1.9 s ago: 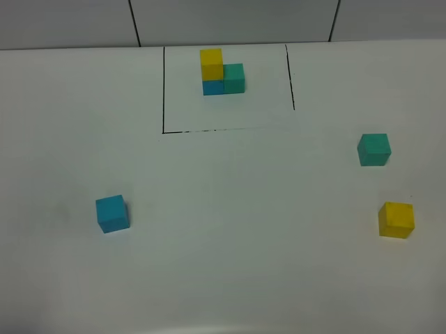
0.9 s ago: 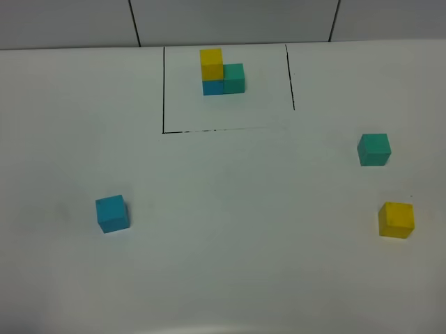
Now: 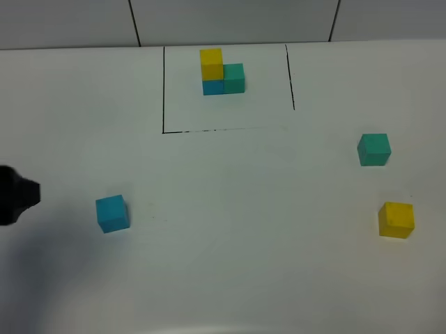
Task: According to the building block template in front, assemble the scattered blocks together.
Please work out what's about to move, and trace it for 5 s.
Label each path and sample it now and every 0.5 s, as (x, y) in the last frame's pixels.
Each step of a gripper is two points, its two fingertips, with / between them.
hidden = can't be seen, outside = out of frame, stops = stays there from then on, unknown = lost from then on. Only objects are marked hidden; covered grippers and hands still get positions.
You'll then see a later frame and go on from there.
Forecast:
blue block: (113, 214) (113, 214) (113, 214) (113, 213) (124, 175) (158, 160) (200, 165) (231, 168) hidden hidden (234, 166)
left gripper: (0, 226)/(15, 217) (42, 219)/(91, 209) (74, 215)/(141, 205) (90, 215)/(135, 210) (109, 169)/(139, 179) (149, 157)/(168, 162) (198, 173)/(204, 160) (234, 185)/(230, 158) (237, 188)/(231, 153) (238, 173)/(233, 140) (209, 130)/(201, 109)

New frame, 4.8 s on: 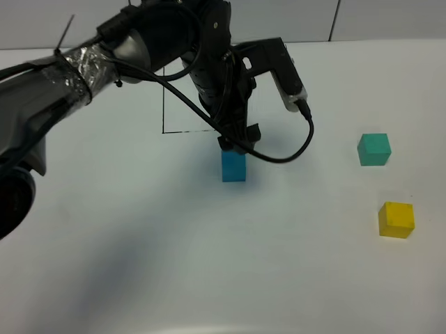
left gripper: (238, 151)/(233, 125) (169, 101)/(156, 86) outside outside outside outside outside outside outside outside outside

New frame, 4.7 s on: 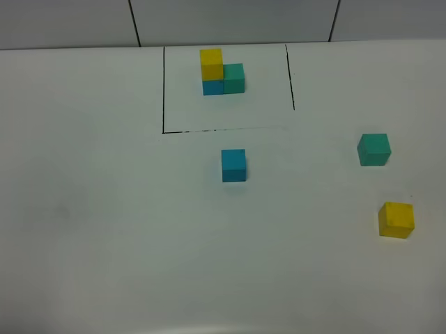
right gripper: outside outside outside outside outside outside outside (404, 202)/(445, 204) (380, 179)/(436, 174) (351, 157)/(415, 145) (358, 155)/(404, 146)

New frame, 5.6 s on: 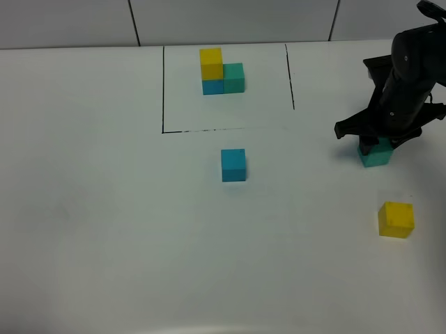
green block: (375, 150) (308, 171) (281, 167) (268, 165) (263, 164) (261, 164) stops
right gripper: (364, 153)/(392, 148) (305, 187)/(309, 162) (284, 182)/(283, 158) (275, 179)/(271, 155) (270, 180)/(266, 154) (268, 180)/(264, 154) (269, 180)/(265, 155) (269, 180)/(264, 155) (268, 180)/(263, 155) (266, 179)/(262, 152) (264, 176)/(262, 145)

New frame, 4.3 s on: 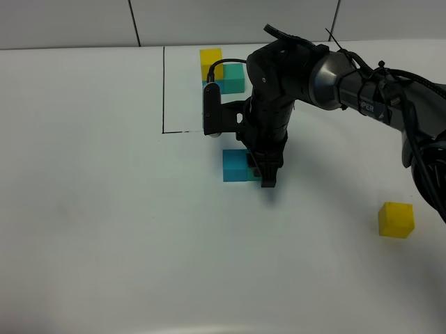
yellow block: (397, 220) (397, 220) (397, 220) (397, 220) (397, 220) (397, 220) (338, 186) (269, 156) (238, 152) (237, 151) (234, 153)
right gripper: (268, 180)/(263, 155) (265, 177)/(262, 148) (262, 174)/(261, 141) (352, 180)/(390, 168) (387, 197)/(437, 196) (380, 223)/(422, 224) (328, 200)/(347, 178) (275, 174)/(273, 147) (247, 168)/(242, 142) (247, 166)/(242, 141) (244, 167)/(239, 142)

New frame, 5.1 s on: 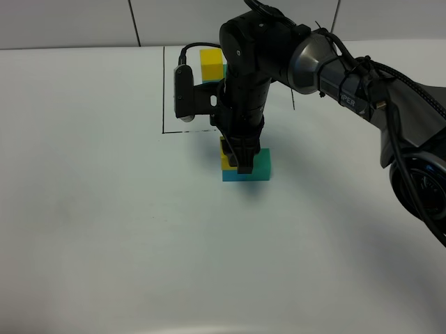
right gripper: (243, 168)/(239, 143) (242, 168)/(238, 142) (241, 166)/(238, 139) (254, 149)/(258, 117) (309, 148)/(336, 123) (363, 146)/(415, 128) (418, 142)/(444, 142) outside outside outside outside

